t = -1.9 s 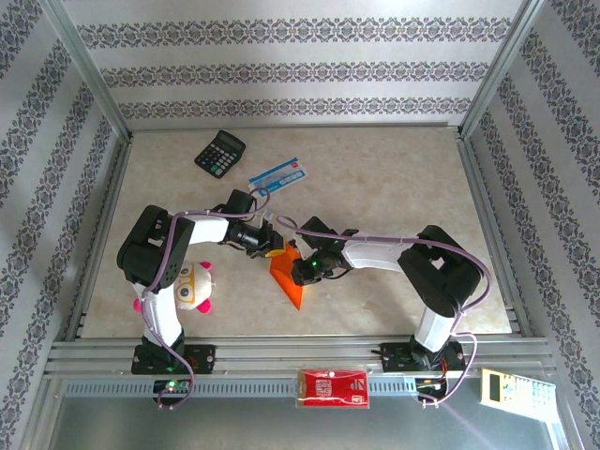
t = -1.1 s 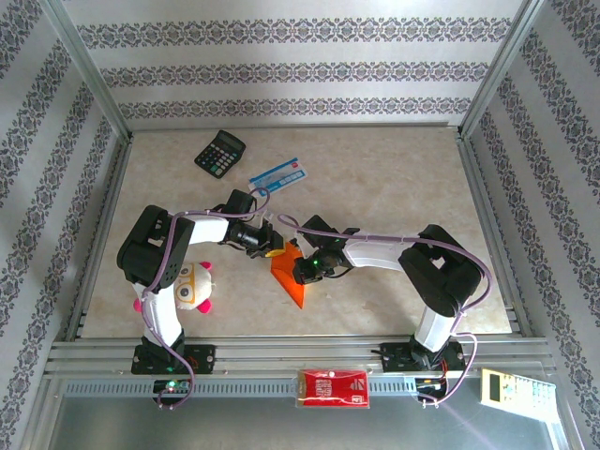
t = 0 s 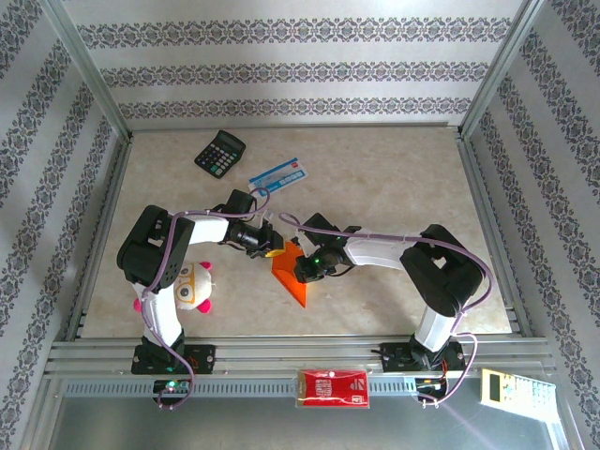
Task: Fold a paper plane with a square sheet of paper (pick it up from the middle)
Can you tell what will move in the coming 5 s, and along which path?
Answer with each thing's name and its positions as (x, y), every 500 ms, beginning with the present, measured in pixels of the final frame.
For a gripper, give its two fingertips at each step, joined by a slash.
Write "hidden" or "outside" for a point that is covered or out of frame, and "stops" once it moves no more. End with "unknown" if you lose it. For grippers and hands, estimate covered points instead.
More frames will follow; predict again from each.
robot's left gripper: (283, 252)/(286, 251) (283, 252)/(286, 251) (283, 252)/(286, 251) (283, 252)/(286, 251) (283, 252)/(286, 251) (277, 242)/(283, 239) (280, 275)/(281, 275) (301, 292)/(302, 292) (306, 290)/(307, 290) (303, 293)/(304, 293) (301, 297)/(302, 297)

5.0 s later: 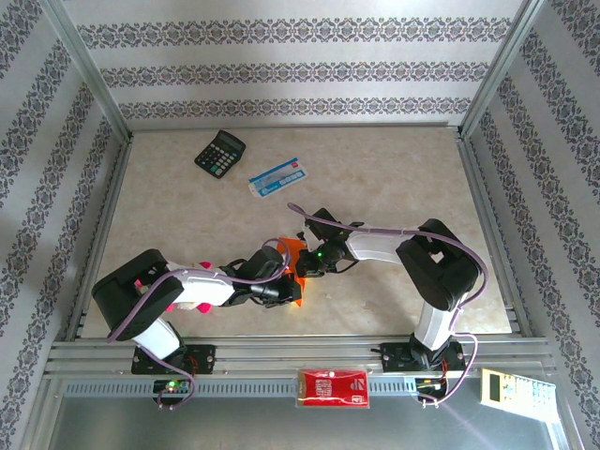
robot's left gripper: (301, 297)/(302, 297) (301, 299)/(302, 298) (301, 304)/(302, 303) (303, 301)/(304, 301) (302, 297)/(303, 297) (297, 295)/(298, 294) (293, 286)/(295, 285) (292, 290)/(293, 290) stops
robot's right gripper: (300, 275)/(300, 275) (300, 275)/(300, 275) (300, 275)/(300, 275) (300, 275)/(300, 275) (300, 276)/(300, 276) (300, 275)/(300, 275) (300, 275)/(300, 275) (300, 275)/(300, 275) (301, 274)/(305, 273) (315, 269)/(319, 269) (298, 298)/(299, 298)

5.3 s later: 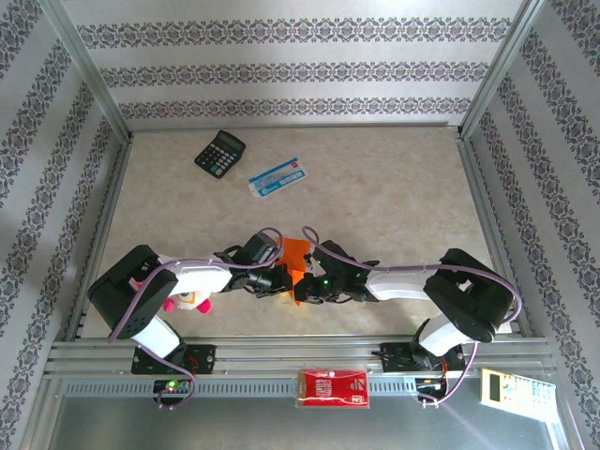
robot's left gripper: (290, 289)/(291, 289) (290, 288)/(291, 288) (288, 287)/(288, 287) (286, 287)/(287, 286) (285, 283)/(286, 283) (278, 265)/(279, 264) (272, 257)/(274, 255) (289, 274)/(293, 272) (287, 273)/(291, 272) (281, 267)/(285, 265) (272, 249)/(278, 246)

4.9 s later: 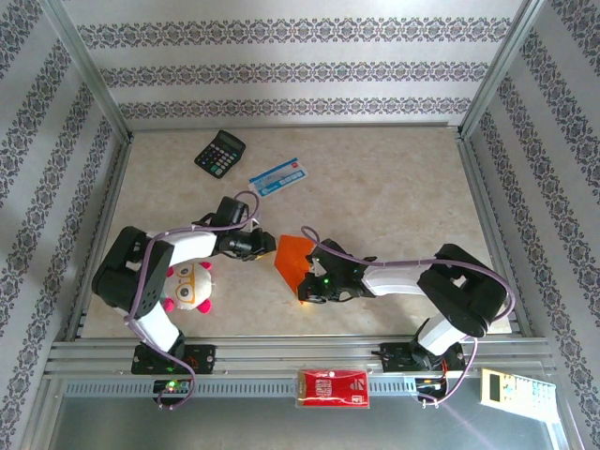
orange folded paper: (294, 263) (304, 269) stops
robot's left gripper: (271, 252)/(277, 249) (284, 263)/(292, 261) (288, 265)/(293, 264) (288, 253)/(294, 251) (270, 280)/(283, 275) (281, 280)/(293, 275) (285, 278)/(296, 272) (287, 274)/(298, 269) (293, 269)/(297, 267) (292, 270)/(292, 269) (291, 269)/(292, 268)
robot's right gripper: (301, 299)/(301, 299) (325, 300)/(326, 300) (307, 283)/(310, 283) (311, 288)/(316, 288) (318, 281)/(320, 281) (320, 281)/(320, 281) (319, 281)/(320, 281) (319, 281)/(319, 281) (319, 281)/(320, 281) (314, 275)/(321, 274) (299, 284)/(310, 279)

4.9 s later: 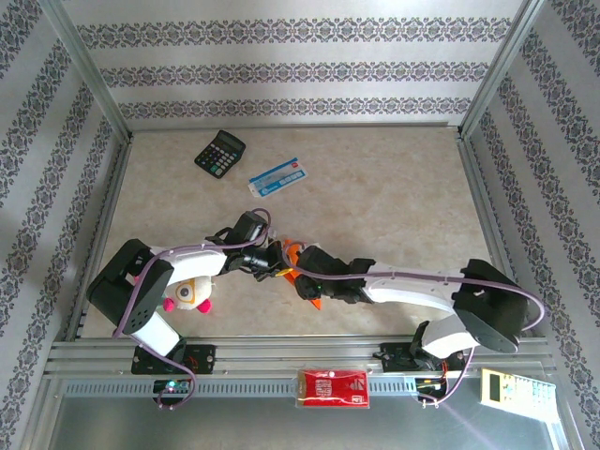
robot's left gripper: (291, 269)/(292, 268) (290, 270)/(291, 270) (290, 270)/(291, 270) (291, 269)/(291, 269) (291, 270)/(291, 269) (283, 267)/(290, 262) (279, 268)/(280, 268) (291, 273)/(291, 273) stops

